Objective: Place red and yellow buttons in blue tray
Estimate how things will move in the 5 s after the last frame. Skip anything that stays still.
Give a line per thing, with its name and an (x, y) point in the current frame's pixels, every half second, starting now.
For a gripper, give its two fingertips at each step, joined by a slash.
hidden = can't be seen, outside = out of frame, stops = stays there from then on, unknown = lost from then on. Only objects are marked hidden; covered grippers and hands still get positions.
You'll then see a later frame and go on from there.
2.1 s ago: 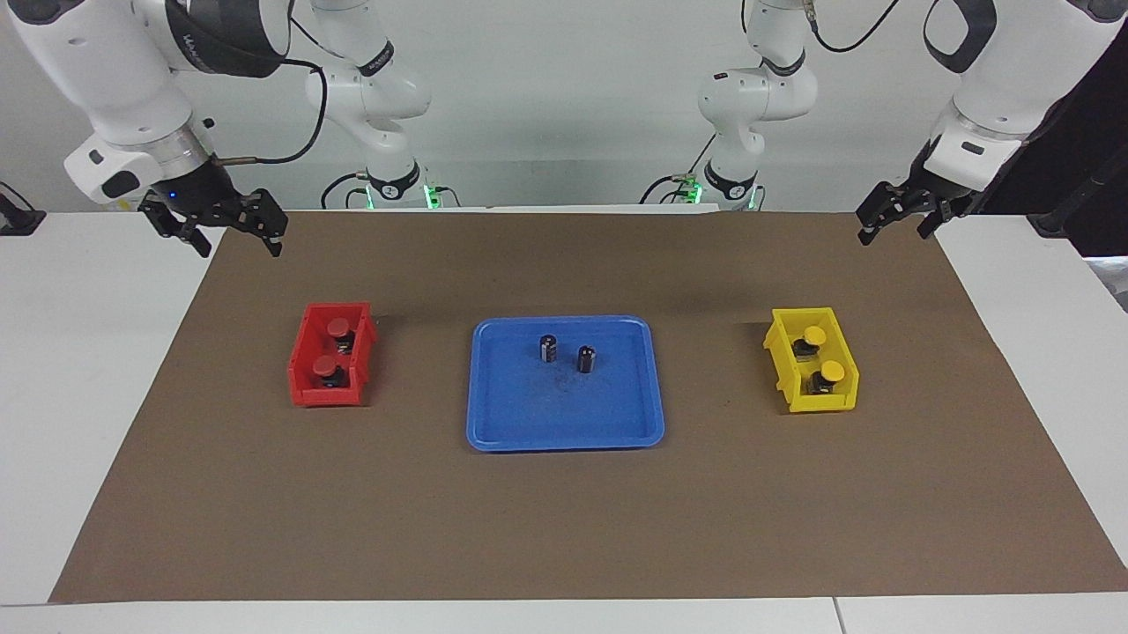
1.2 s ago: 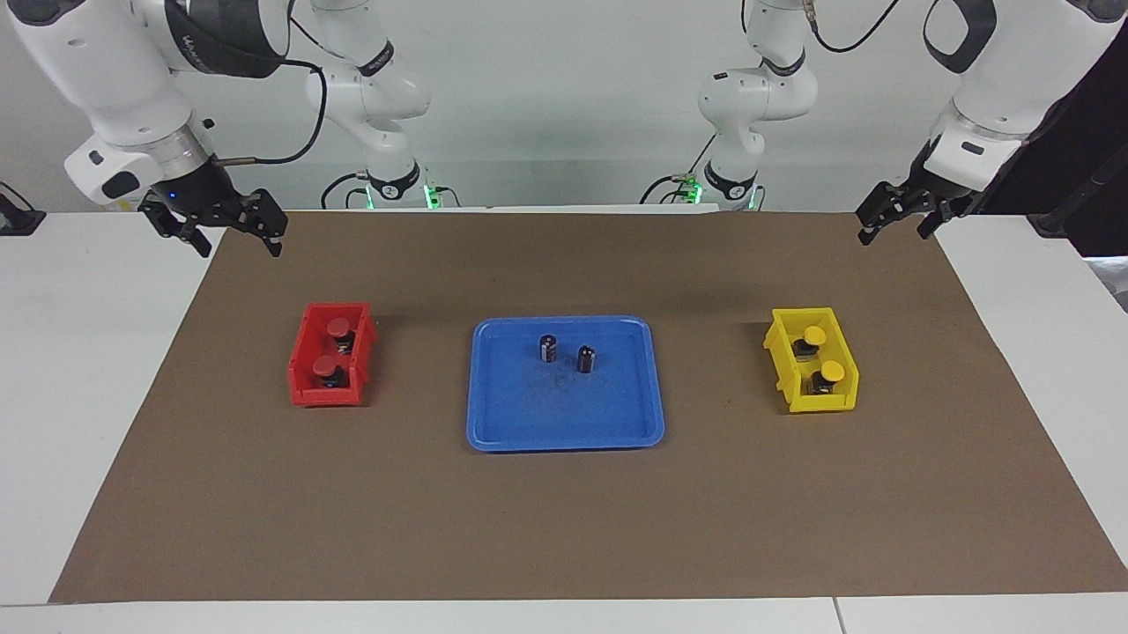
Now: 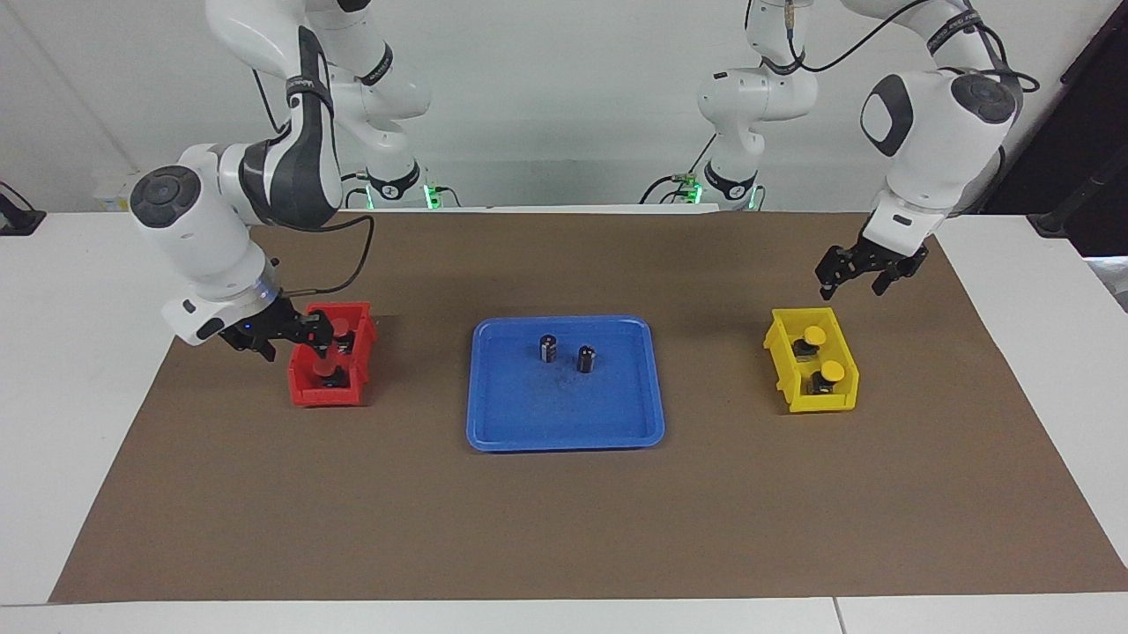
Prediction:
red button: (330, 372) (330, 372) (330, 372) (330, 372) (325, 365) (395, 356) (534, 379) (549, 406) (555, 399) stops
yellow button: (809, 342) (809, 342) (809, 342) (809, 342) (809, 342) (811, 343) (819, 336) (813, 305) (704, 326) (673, 338) (634, 354)
robot's left gripper: (828, 298)/(877, 292) (811, 328)/(857, 323) (805, 336)/(843, 332) (799, 339)/(836, 335) (798, 341)/(835, 337) (802, 343)/(825, 340) (816, 334)/(837, 331) (812, 299)/(836, 296) (683, 324)/(706, 321) (677, 331)/(700, 327) (637, 344)/(659, 340)
robot's right gripper: (272, 357)/(322, 354) (295, 369)/(335, 367) (304, 368)/(340, 366) (314, 368)/(337, 367) (306, 356)/(330, 354) (377, 352)/(404, 348) (526, 378)/(550, 374) (534, 402)/(557, 400) (542, 395)/(564, 393) (528, 395)/(571, 391) (412, 363)/(473, 367)

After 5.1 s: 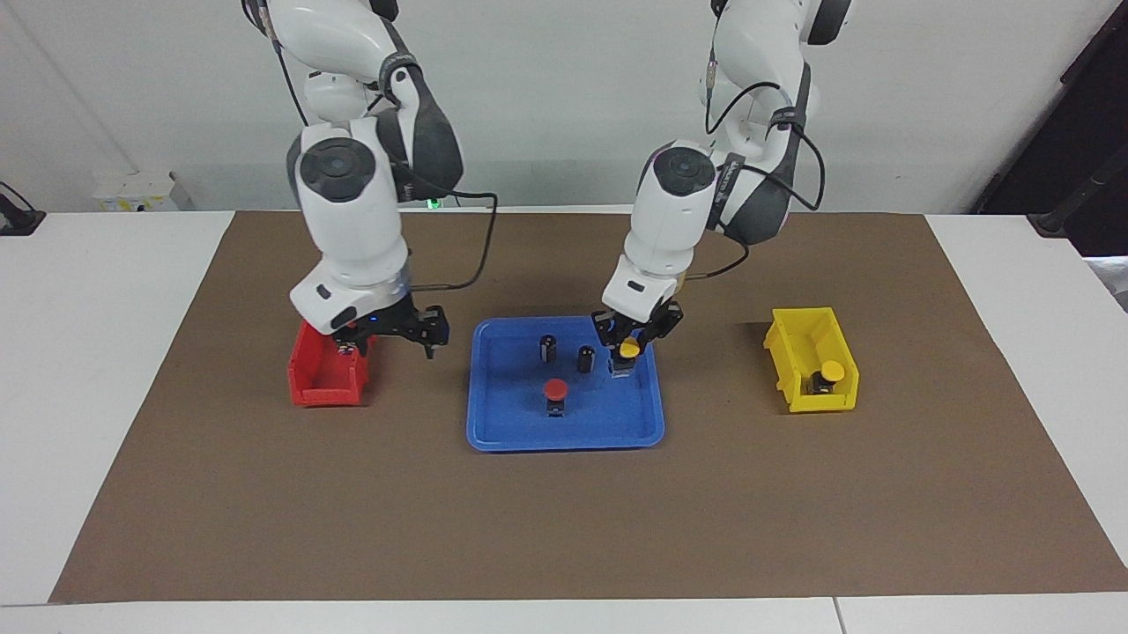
red button: hidden (342, 335) (342, 335) (342, 335) (339, 334) (337, 333) (337, 333) (337, 333) (335, 329) (341, 324) (405, 332)
yellow button: (626, 358) (606, 400) stops
yellow button: (827, 377) (827, 377) (827, 377) (827, 377) (827, 377) (827, 377) (827, 377) (827, 377) (827, 378) (829, 374) (811, 356)
robot's left gripper: (620, 353)/(642, 350) (598, 397)/(619, 394) (590, 399)/(615, 395) (594, 378)/(645, 367) (763, 355)/(816, 345) (806, 373)/(853, 366) (816, 371)/(854, 365) (818, 375)/(853, 370) (815, 382)/(845, 377) (818, 383)/(838, 380) (825, 348)/(846, 343)
robot's right gripper: (375, 355)/(436, 357) (299, 333)/(354, 329) (299, 338)/(340, 334) (316, 340)/(352, 336) (320, 335)/(356, 331) (319, 335)/(354, 331) (313, 335)/(347, 331) (318, 333)/(351, 330) (325, 334)/(346, 332) (314, 319)/(337, 316) (404, 323)/(429, 320)

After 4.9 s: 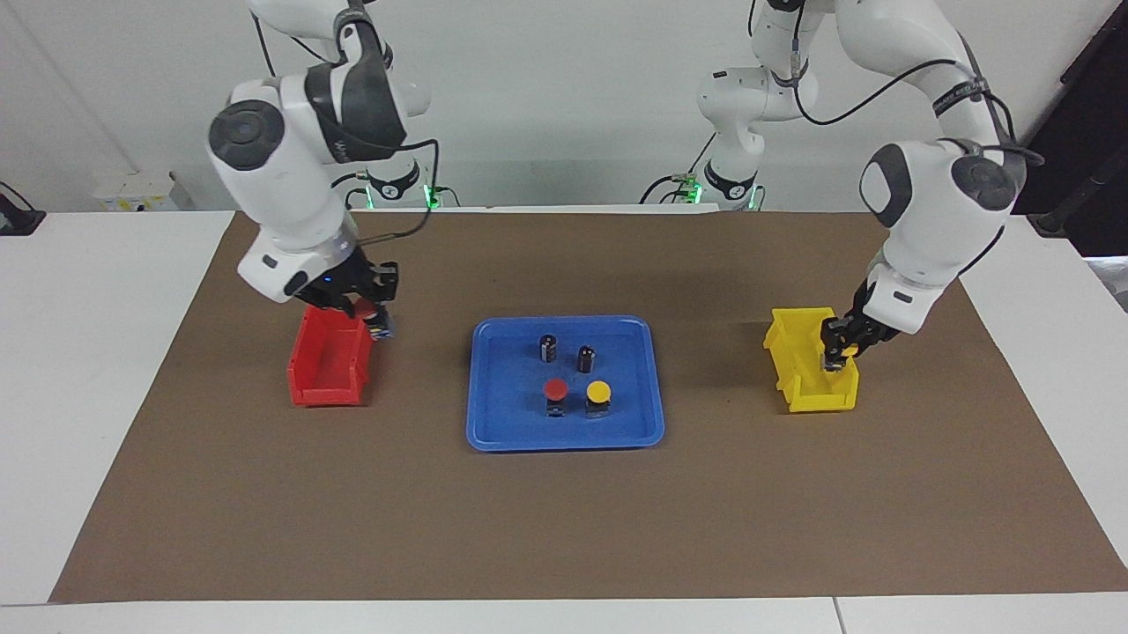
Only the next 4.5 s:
red button: (372, 319) (518, 378) (496, 406) stops
yellow button: (841, 356) (709, 358) (658, 385) (631, 390) stops
robot's left gripper: (833, 357)/(854, 353) (700, 362)/(720, 356) (647, 393)/(666, 387) (619, 396)/(637, 390) (623, 407)/(641, 400) (625, 407)/(644, 399) (616, 408)/(656, 391) (665, 363)/(710, 346) (813, 275)/(869, 268) (872, 230)/(928, 224)
robot's right gripper: (360, 315)/(386, 312) (503, 376)/(527, 375) (483, 406)/(507, 406) (486, 397)/(509, 397) (474, 395)/(518, 395) (383, 351)/(443, 357) (243, 268)/(308, 277) (217, 248)/(277, 257) stops

